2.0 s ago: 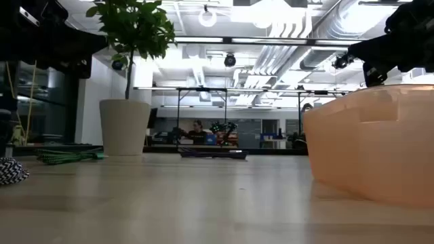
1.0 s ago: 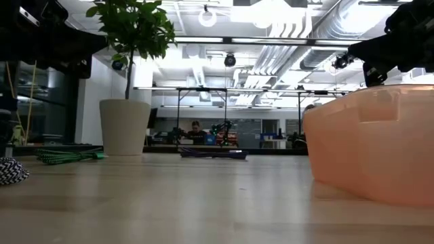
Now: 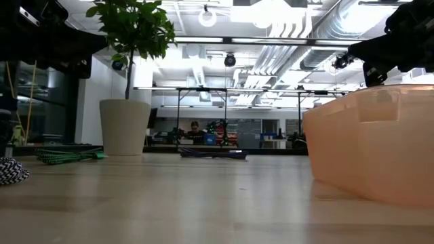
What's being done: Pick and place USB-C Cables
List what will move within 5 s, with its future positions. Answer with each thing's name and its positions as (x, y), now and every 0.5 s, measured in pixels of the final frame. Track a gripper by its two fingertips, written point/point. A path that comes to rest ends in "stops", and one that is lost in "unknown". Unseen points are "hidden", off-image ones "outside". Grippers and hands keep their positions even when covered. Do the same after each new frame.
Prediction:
robot's left gripper: (106, 35)/(106, 35) (106, 35)/(106, 35) (106, 35)/(106, 35) (106, 35)/(106, 35) (106, 35)/(106, 35) (106, 35)/(106, 35) (106, 35)/(106, 35) (106, 35)/(106, 35) (106, 35)/(106, 35) (106, 34)/(106, 34) outside

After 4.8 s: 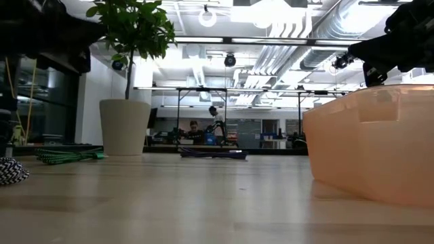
green braided USB-C cable: (71, 156) (71, 156) (71, 156) (71, 156) (71, 156) (71, 156) (71, 156) (86, 140) (135, 70) (159, 26) (158, 26)
robot's left gripper: (108, 20)/(108, 19) outside (104, 44)/(108, 32) (66, 93)/(77, 85) (64, 127)/(77, 124) (67, 149)/(80, 149) (68, 155)/(79, 157) (79, 150)/(79, 151) (170, 41)/(170, 41) (159, 11)/(159, 11) (163, 9)/(163, 9)

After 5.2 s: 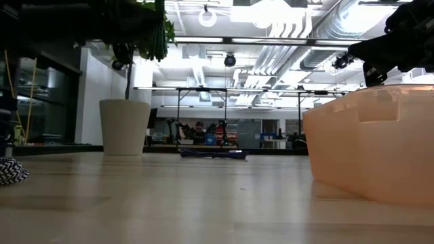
green braided USB-C cable: (159, 26) (157, 24) (155, 24) (155, 24) (189, 28) (222, 33) (255, 37) (252, 41) (252, 47) (253, 54) (253, 54)
robot's left gripper: (164, 14)/(164, 13) (165, 8)/(165, 8) (163, 4)/(163, 4) (163, 4)/(163, 4) (185, 9)/(185, 9) (214, 27)/(214, 27) (256, 29)/(256, 29) (253, 33)/(253, 33) (253, 39)/(253, 39) (253, 47)/(253, 47) (254, 40)/(254, 40)
robot's right gripper: (348, 51)/(348, 51) (348, 49)/(348, 49) outside (329, 4)/(329, 4) (290, 26)/(290, 27) (269, 19)/(267, 35) (248, 17)/(246, 35) (251, 12)/(247, 29) (250, 23)/(246, 43) (237, 21)/(233, 41) (237, 25)/(234, 44)

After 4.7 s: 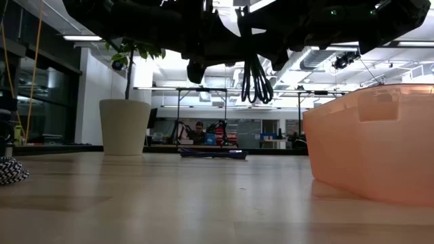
green braided USB-C cable: (252, 56) (253, 53) (254, 49) (254, 49) (254, 50) (260, 47) (296, 45) (317, 37) (321, 35) stops
robot's left gripper: (253, 45)/(253, 45) (254, 39)/(254, 39) (254, 39)/(254, 39) (254, 40)/(254, 40) (253, 42)/(255, 38) (239, 48)/(244, 35) (175, 31)/(177, 16) (160, 11)/outside stops
robot's right gripper: (237, 24)/(234, 43) (237, 25)/(234, 44) (237, 25)/(234, 44) (237, 28)/(234, 42) (236, 35)/(236, 38) (241, 34)/(240, 34) (281, 37)/(281, 37) (306, 21)/(306, 21) (306, 19)/(306, 19) stops

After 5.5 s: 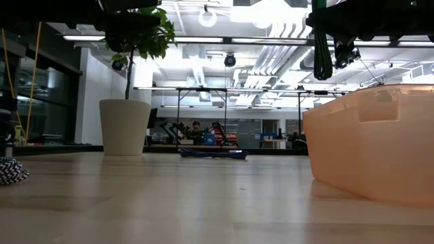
green braided USB-C cable: (321, 34) (323, 30) (325, 27) (384, 17) (395, 60) (397, 123) (402, 163) (403, 172) stops
robot's right gripper: (307, 19)/(307, 19) (307, 19)/(307, 20) (301, 7)/(300, 8) outside (389, 86)/(389, 87) (399, 142)/(399, 142) (413, 159)/(410, 159) (418, 160)/(409, 160) outside/(419, 95) outside/(427, 42) (325, 16)/(317, 33)

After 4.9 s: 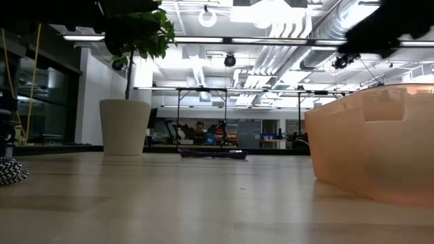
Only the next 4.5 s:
robot's left gripper: (160, 18)/(159, 1) (160, 10)/outside (160, 12)/outside (160, 12)/outside (160, 9)/outside stops
robot's right gripper: (340, 35)/(333, 49) outside outside/(296, 6) outside/(295, 8) (311, 70)/(322, 79) (347, 123)/(364, 123) (356, 139)/(373, 136) (361, 154)/(379, 149) (356, 167)/(372, 160) (359, 163)/(361, 163)

